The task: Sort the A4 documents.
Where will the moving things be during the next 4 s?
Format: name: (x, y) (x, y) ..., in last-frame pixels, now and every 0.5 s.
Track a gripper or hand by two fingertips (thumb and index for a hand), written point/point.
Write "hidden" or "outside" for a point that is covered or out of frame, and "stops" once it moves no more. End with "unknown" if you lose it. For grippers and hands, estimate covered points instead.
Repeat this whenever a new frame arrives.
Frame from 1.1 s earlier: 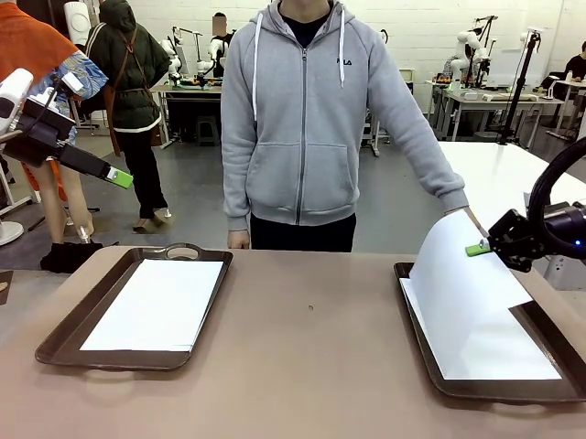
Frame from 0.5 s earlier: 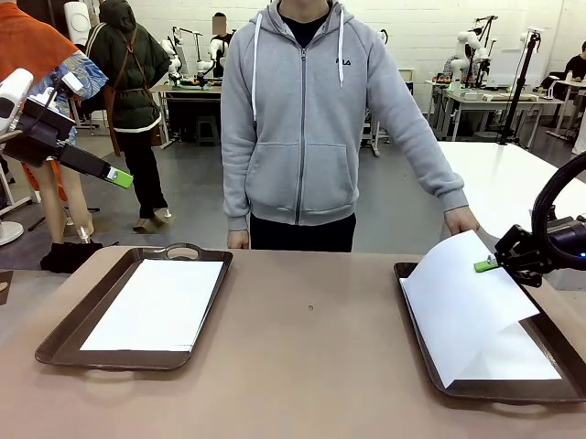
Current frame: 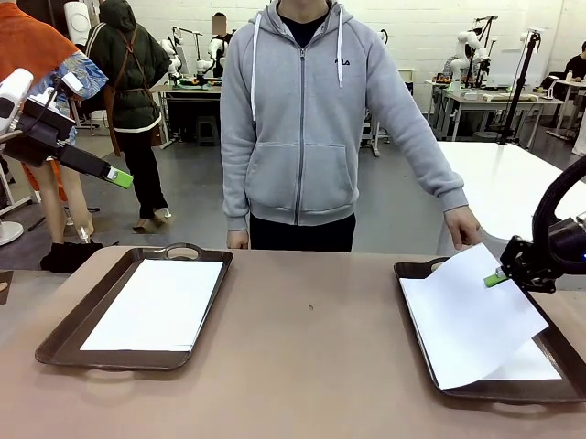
white paper sheet: (472, 314) (474, 319) (475, 321) (475, 322) (474, 324) stops
hand on the right: (459, 248)/(483, 253) (460, 249)/(485, 255) (460, 249)/(486, 256) (460, 249)/(487, 257) (435, 247)/(458, 254) (395, 243)/(408, 250) (362, 241)/(369, 245) (356, 242)/(361, 247) (352, 244)/(356, 249)
robot's right gripper: (487, 286)/(486, 286) (491, 295)/(490, 295) (494, 302)/(494, 302) (492, 304)/(492, 304) (502, 306)/(491, 300) (518, 306)/(492, 294) (533, 307)/(492, 290) stops

